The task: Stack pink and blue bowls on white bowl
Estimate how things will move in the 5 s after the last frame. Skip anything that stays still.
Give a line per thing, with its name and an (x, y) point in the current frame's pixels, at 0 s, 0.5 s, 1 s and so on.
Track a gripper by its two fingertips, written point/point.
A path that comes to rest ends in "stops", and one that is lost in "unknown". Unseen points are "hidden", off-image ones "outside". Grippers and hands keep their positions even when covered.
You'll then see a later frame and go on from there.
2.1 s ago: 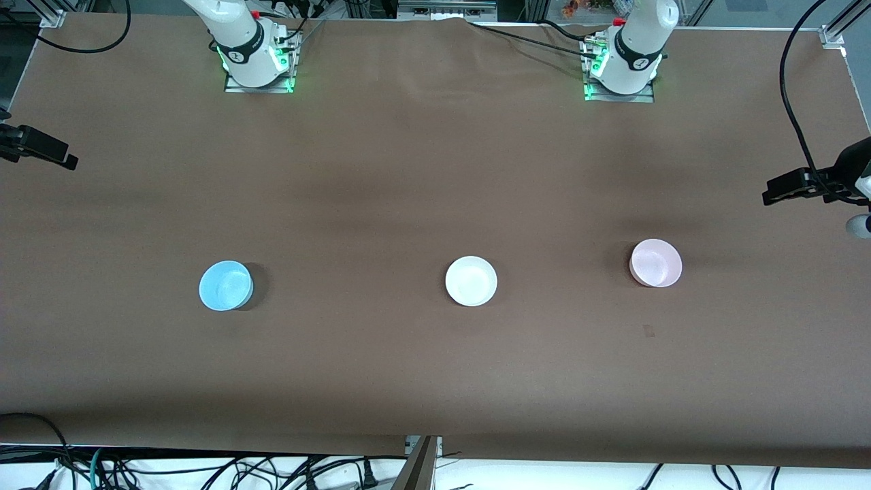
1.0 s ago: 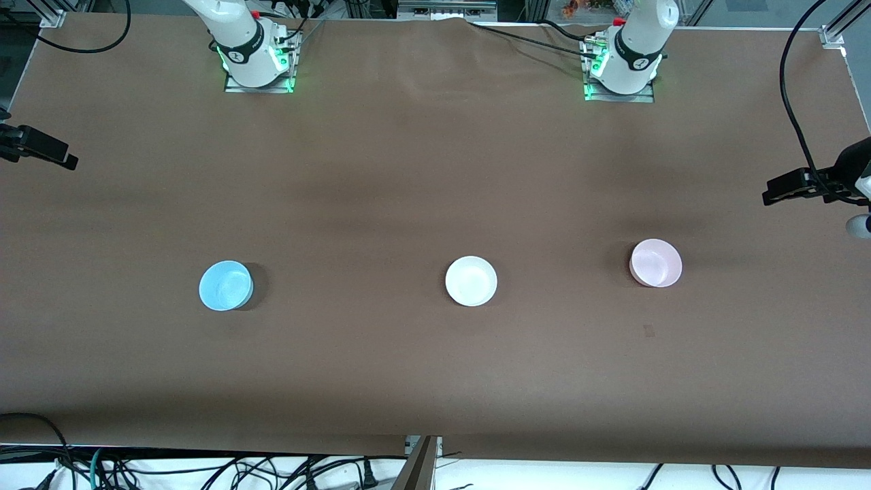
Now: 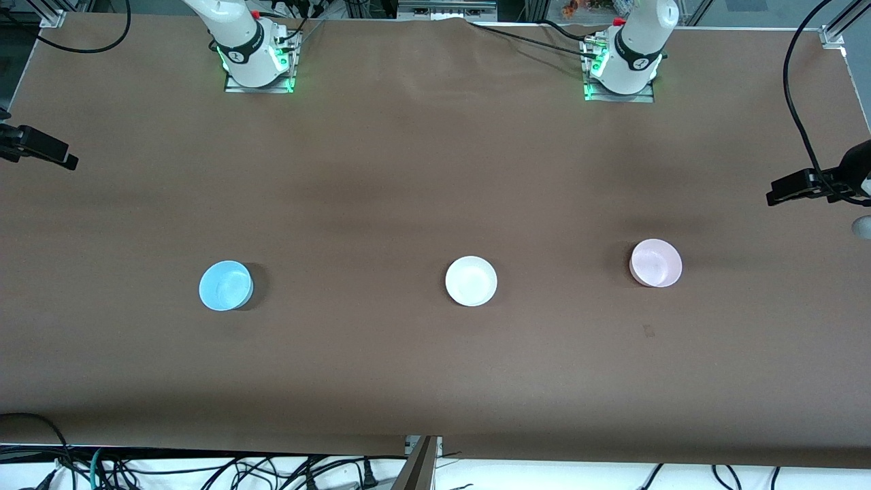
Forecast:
pink bowl: (656, 263) (656, 263) (656, 263) (656, 263) (656, 263) (656, 263) (656, 263) (656, 263) (656, 262) (651, 264) (623, 275)
robot's left gripper: (770, 199)/(827, 195) (772, 201)/(828, 196) (768, 209)/(821, 202) (744, 221)/(790, 215) (716, 238)/(755, 232) (693, 247)/(725, 239) (676, 252)/(703, 246) (667, 253)/(692, 247) (669, 253)/(677, 251) (672, 255)/(673, 254) (640, 273)/(641, 272)

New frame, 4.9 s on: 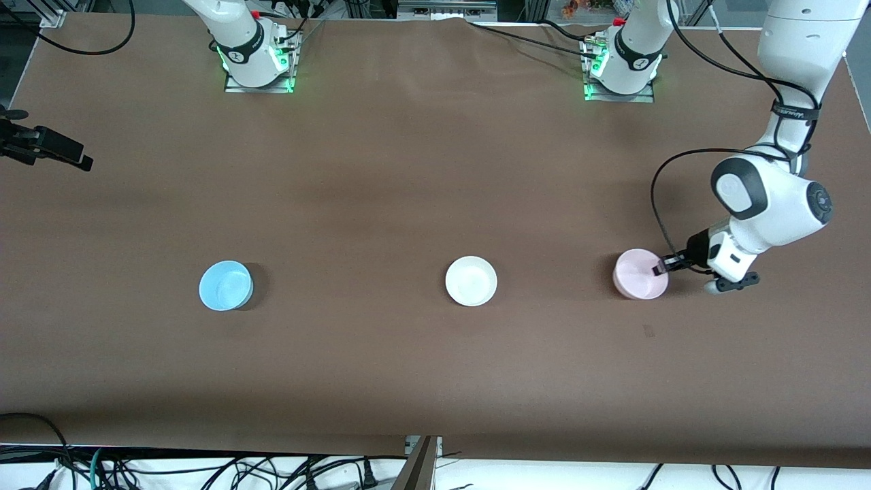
pink bowl: (641, 274) (578, 278) (514, 277) (480, 269) (473, 268) (472, 275) (473, 276) (478, 279) stops
robot's left gripper: (657, 268)/(658, 268) (593, 273)/(594, 272) (527, 271)/(528, 271) (496, 265)/(497, 265) (494, 263)/(495, 263) (491, 270)/(492, 270) (492, 270)/(493, 270) (488, 272)/(498, 269) (485, 282)/(516, 274) (518, 286)/(550, 276) (635, 280)/(674, 270)
robot's right gripper: (36, 160)/(88, 165) (36, 160)/(88, 165) (26, 165)/(78, 172) (45, 194)/(94, 201) (116, 269)/(156, 274) (166, 296)/(202, 300) (178, 289)/(213, 293) (187, 286)/(221, 290) (193, 286)/(221, 289) (207, 289)/(209, 290) (208, 292)/(209, 292)

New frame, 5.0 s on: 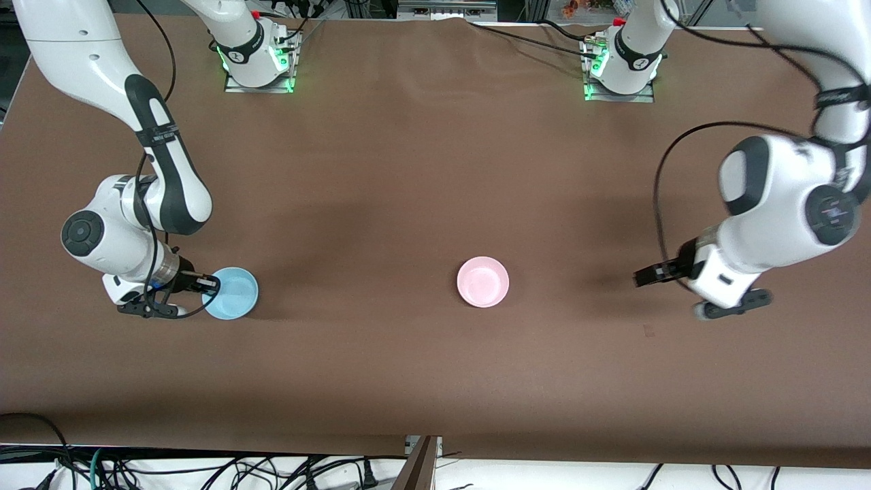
blue bowl: (230, 293) (278, 297) (358, 289) (420, 281) (465, 279) (481, 279) (482, 279) (480, 278) stops
robot's left gripper: (636, 280)/(675, 270) (717, 244)/(763, 238) (764, 211)/(819, 207) (751, 196)/(806, 191) stops
robot's right gripper: (208, 292)/(210, 292) (256, 293)/(258, 293) (334, 281)/(335, 281) (400, 272)/(401, 273) (449, 269)/(450, 269) (461, 272)/(462, 272) (468, 266)/(469, 267) (463, 270)/(464, 271) (458, 272)/(462, 274) (453, 271)/(466, 279) (444, 278)/(457, 286)

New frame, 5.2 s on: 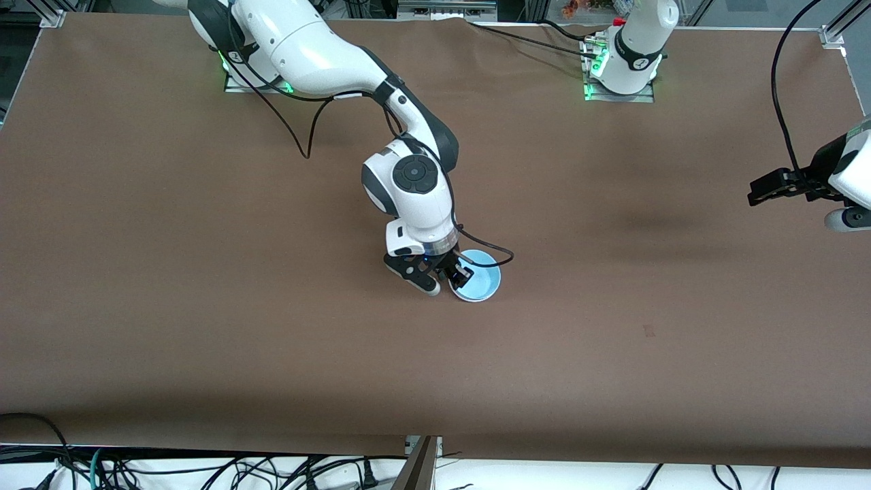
blue bowl: (475, 275) (475, 275) (475, 275) (475, 275) (475, 275) (475, 275) (472, 276) (464, 280) (459, 283) stops
robot's right gripper: (442, 279)/(456, 288) (420, 275)/(435, 285) (415, 269)/(430, 278) (448, 262)/(463, 269) (443, 268)/(458, 275) (440, 273)/(454, 279) (438, 275)/(452, 281) (432, 283)/(446, 290) (420, 285)/(438, 295) (386, 281)/(410, 295) (296, 262)/(329, 275)

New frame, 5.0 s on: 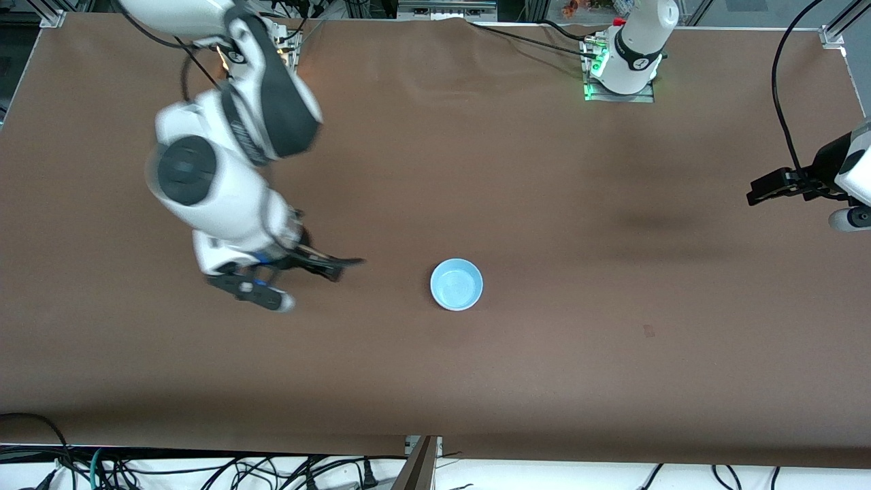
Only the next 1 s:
robot's right gripper: (294, 261)/(327, 274) (144, 210)/(188, 219) (52, 170)/(102, 179)

